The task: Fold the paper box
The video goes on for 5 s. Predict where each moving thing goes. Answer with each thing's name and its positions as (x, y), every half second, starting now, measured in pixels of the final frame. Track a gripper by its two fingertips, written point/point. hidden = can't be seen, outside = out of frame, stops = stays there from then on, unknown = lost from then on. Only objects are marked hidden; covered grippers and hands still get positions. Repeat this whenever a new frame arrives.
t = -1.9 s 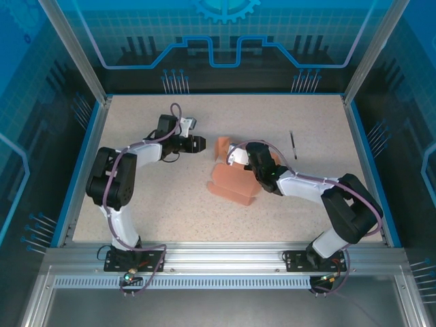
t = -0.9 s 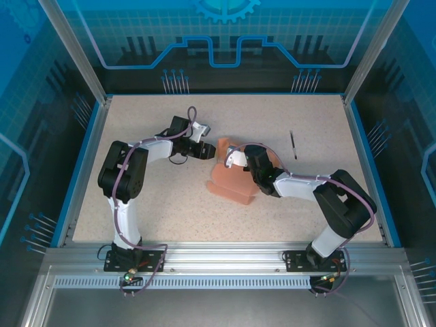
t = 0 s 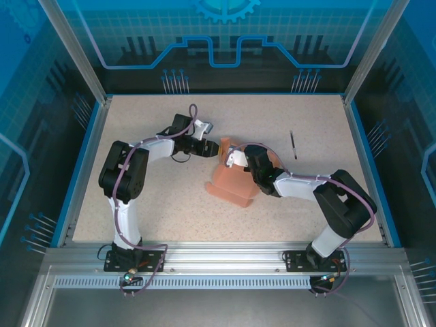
robot's left gripper: (213, 150)/(220, 151) (214, 148)/(221, 149) (213, 153)/(220, 156) (215, 153)/(220, 156) (216, 152)/(221, 155) (216, 153)/(221, 157) (217, 156)/(221, 159) (219, 156)/(223, 159) (220, 155)/(226, 159) (219, 152)/(227, 156) (218, 151)/(228, 156)

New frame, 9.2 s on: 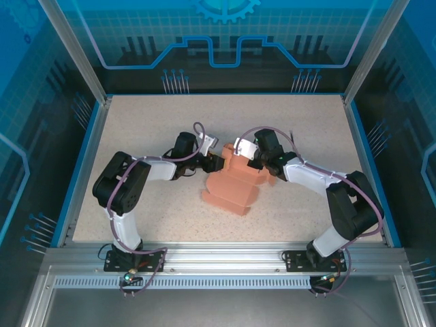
robot's left gripper: (220, 159)/(226, 162) (220, 159)/(226, 162) (220, 158)/(227, 162) (219, 155)/(225, 159) (218, 156)/(225, 160) (220, 157)/(227, 163) (220, 156)/(227, 161) (219, 154)/(227, 157) (221, 152)/(226, 153) stops

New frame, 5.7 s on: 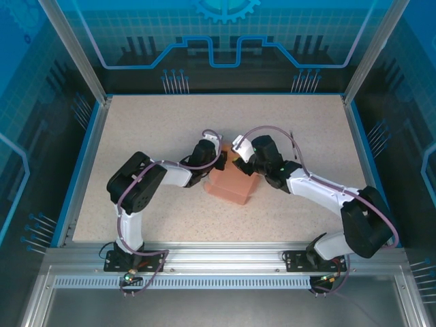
robot's left gripper: (223, 153)/(224, 153) (224, 154)/(226, 154) (225, 155)/(226, 156) (224, 155)/(227, 156) (224, 155)/(226, 156) (220, 153)/(221, 153) (218, 153)/(219, 153) (216, 153)/(217, 154) stops
robot's right gripper: (236, 158)/(243, 150) (237, 140)/(245, 136) (229, 145)/(236, 143) (229, 146)/(235, 144) (232, 146)/(239, 145) (242, 142)/(250, 140) (253, 157)/(264, 154) (245, 163)/(259, 161) (239, 160)/(252, 158) (242, 159)/(254, 158) (247, 174)/(261, 173)

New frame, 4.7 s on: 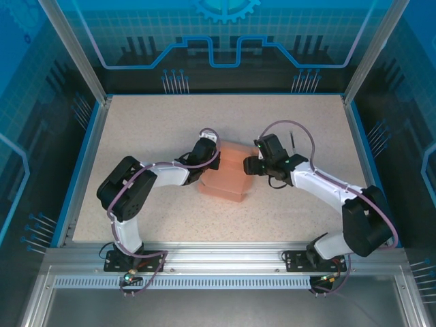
salmon paper box: (230, 170) (230, 170) (230, 170) (229, 170) (228, 169) (225, 164) (224, 162) (224, 162) stops
robot's left gripper: (213, 152)/(214, 153) (213, 152)/(214, 153) (213, 152)/(214, 152) (213, 151)/(214, 151) (212, 151)/(214, 152) (209, 148)/(210, 148) (205, 145)/(206, 145) stops
robot's right gripper: (248, 165)/(262, 164) (244, 173)/(258, 172) (241, 170)/(255, 169) (235, 166)/(248, 165) (234, 167)/(246, 165) (243, 164)/(256, 159) (273, 149)/(287, 147) (265, 153)/(275, 152) (252, 156)/(259, 154) (247, 155)/(253, 151) (244, 154)/(249, 150)

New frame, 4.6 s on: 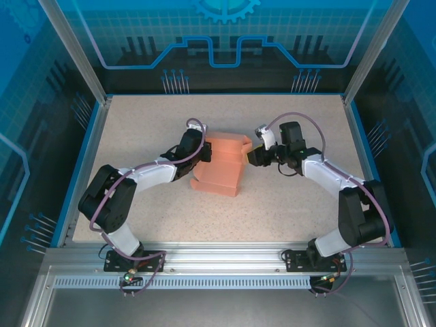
salmon paper box: (220, 163) (221, 161) (222, 160) (223, 159) (223, 159) (225, 159) (228, 160) (230, 160) (226, 161) (222, 161) (217, 170)
robot's left gripper: (206, 145)/(207, 145) (205, 145)/(206, 145) (205, 145)/(206, 145) (205, 145)/(206, 145) (205, 145)/(206, 145) (205, 146)/(206, 146) (207, 147)/(208, 147) (209, 147)/(210, 147) (207, 147)/(209, 147) (206, 146)/(208, 146) (200, 158)/(201, 158)
robot's right gripper: (246, 155)/(252, 152) (245, 152)/(249, 149) (247, 147)/(252, 144) (245, 147)/(251, 144) (240, 149)/(246, 145) (242, 145)/(247, 143) (248, 142)/(250, 142) (250, 142)/(253, 142) (243, 144)/(251, 142) (235, 144)/(250, 140) (249, 140)/(264, 137)

